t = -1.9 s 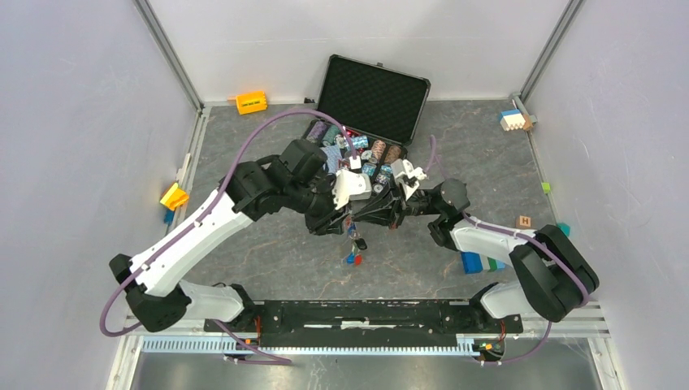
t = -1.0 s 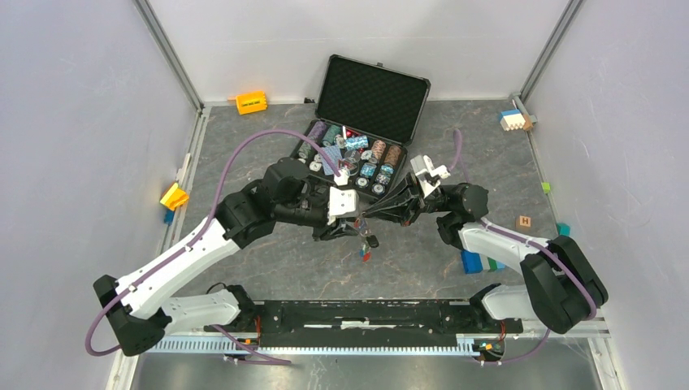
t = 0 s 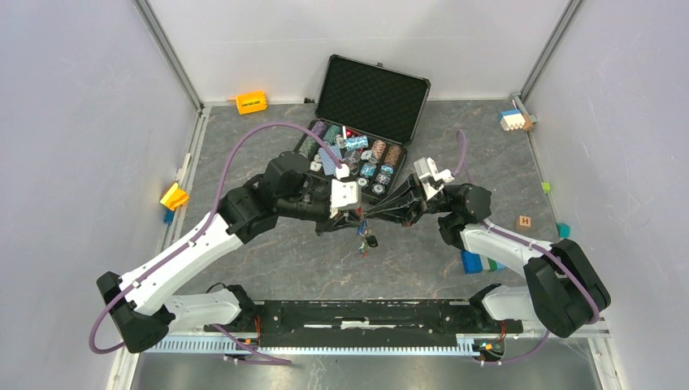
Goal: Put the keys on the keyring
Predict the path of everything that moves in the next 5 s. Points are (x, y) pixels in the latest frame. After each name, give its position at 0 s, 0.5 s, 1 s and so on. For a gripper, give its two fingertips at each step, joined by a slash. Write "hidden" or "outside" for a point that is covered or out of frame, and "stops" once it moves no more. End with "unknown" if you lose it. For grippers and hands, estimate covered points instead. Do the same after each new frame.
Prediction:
keyring with coloured keys: (365, 233) (369, 234) (371, 235) (369, 233) (366, 236) (367, 237) (368, 236) (362, 233) (355, 231) (351, 234) (350, 238)
robot's left gripper: (361, 220)/(362, 224) (361, 221)/(361, 221) (365, 224)/(365, 224) (365, 220)/(365, 226) (360, 209)/(361, 224) (364, 215)/(363, 227) (366, 219)/(366, 222) (362, 217)/(362, 217) (349, 212)/(349, 212) (345, 218)/(345, 218) (344, 222)/(344, 222)
robot's right gripper: (364, 212)/(364, 212) (364, 213)/(364, 213) (366, 216)/(366, 216) (366, 216)/(366, 216) (366, 215)/(366, 215) (366, 214)/(366, 214) (366, 214)/(366, 214) (365, 213)/(364, 211) (364, 221)/(362, 203) (362, 203)/(364, 182) (374, 204)/(383, 171)

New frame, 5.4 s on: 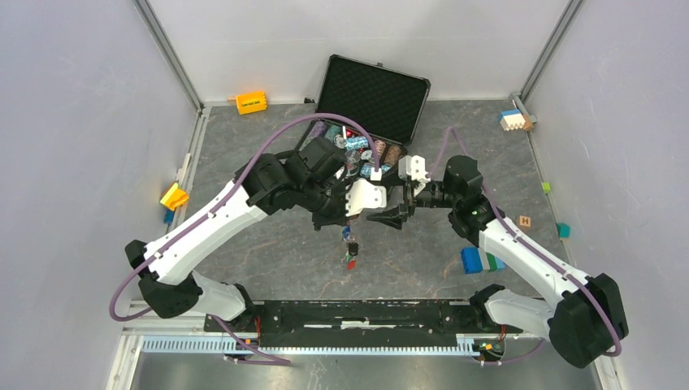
keyring with coloured keys: (350, 241) (353, 238) (356, 237) (357, 237) (356, 238) (357, 238) (357, 239) (360, 236) (362, 231) stops
robot's left gripper: (347, 223)/(347, 223) (351, 219)/(351, 219) (352, 220)/(352, 220) (352, 221)/(352, 221) (351, 222)/(351, 222) (352, 223)/(352, 223) (354, 223)/(354, 223) (350, 214)/(351, 231) (349, 211)/(350, 226) (359, 216)/(360, 221) (360, 218)/(360, 218)
robot's right gripper: (367, 216)/(369, 185) (362, 222)/(359, 205) (358, 219)/(356, 211) (356, 221)/(354, 215) (355, 220)/(354, 217) (355, 219)/(355, 219) (357, 218)/(357, 218) (360, 212)/(360, 212) (363, 208)/(363, 208) stops

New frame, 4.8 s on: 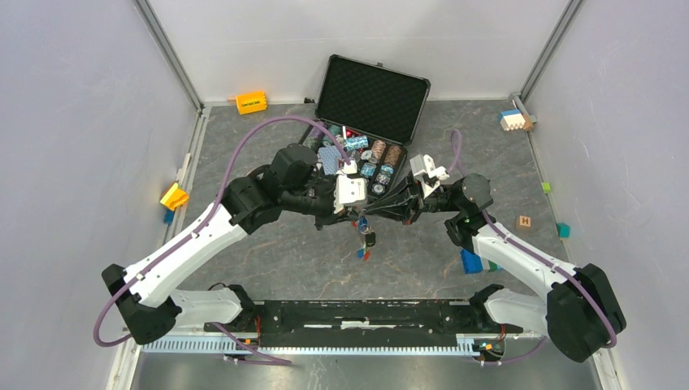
keyring with coloured keys: (364, 233) (369, 228) (370, 229) (372, 232) (369, 233) (368, 233) (369, 232) (364, 230) (359, 227) (356, 223) (350, 226)
robot's left gripper: (359, 216)/(359, 217) (362, 218)/(362, 218) (364, 219)/(364, 219) (365, 218)/(365, 220) (362, 208)/(363, 222) (364, 211)/(364, 225) (366, 218)/(366, 218) (364, 216)/(364, 216) (351, 210)/(351, 210) (349, 203)/(349, 203) (346, 209)/(346, 209)

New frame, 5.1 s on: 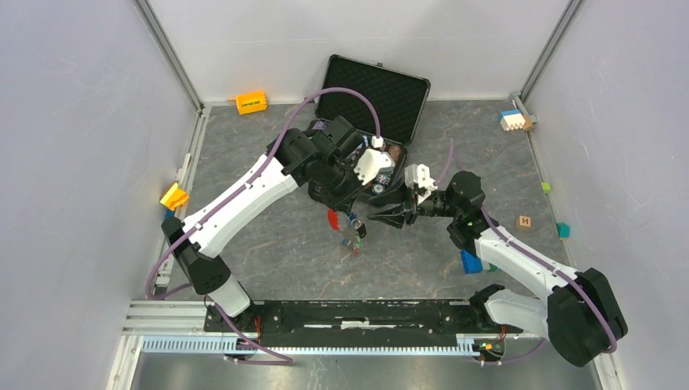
keyring with coloured keys: (349, 227) (358, 232) (361, 235) (364, 238) (363, 239) (363, 238) (365, 237) (369, 234) stops
robot's left gripper: (349, 212)/(349, 212) (358, 221)/(358, 221) (360, 224)/(360, 224) (361, 225)/(361, 225) (361, 225)/(361, 225) (361, 225)/(361, 225) (363, 219)/(364, 221) (358, 208)/(361, 220) (351, 209)/(354, 225) (365, 213)/(365, 228) (369, 218)/(369, 221)
robot's right gripper: (368, 215)/(368, 201) (368, 215)/(367, 206) (366, 218)/(364, 210) (363, 220)/(362, 215) (362, 221)/(361, 218) (362, 221)/(362, 221) (365, 217)/(365, 217) (369, 213)/(369, 213) stops

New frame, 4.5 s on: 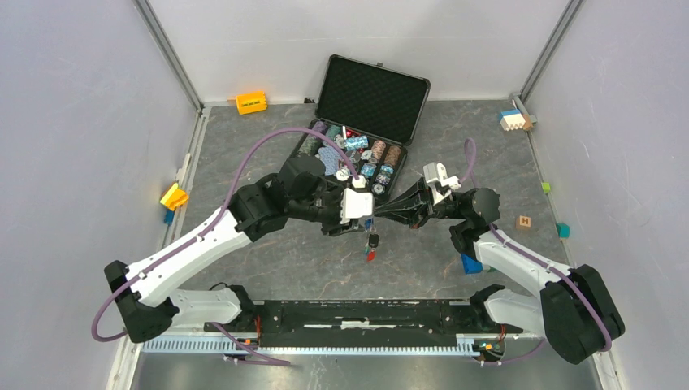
robot's left gripper: (365, 213)/(365, 228) (369, 218)/(369, 221) (371, 220)/(371, 220) (375, 225)/(375, 225) (375, 228)/(375, 228) (376, 227)/(375, 230) (372, 228)/(371, 230) (374, 228)/(374, 229) (369, 223)/(369, 224) (367, 222)/(366, 226) (363, 224)/(358, 234)
robot's right gripper: (373, 210)/(373, 210) (373, 211)/(373, 211) (375, 214)/(375, 214) (377, 218)/(377, 218) (377, 220)/(377, 220) stops

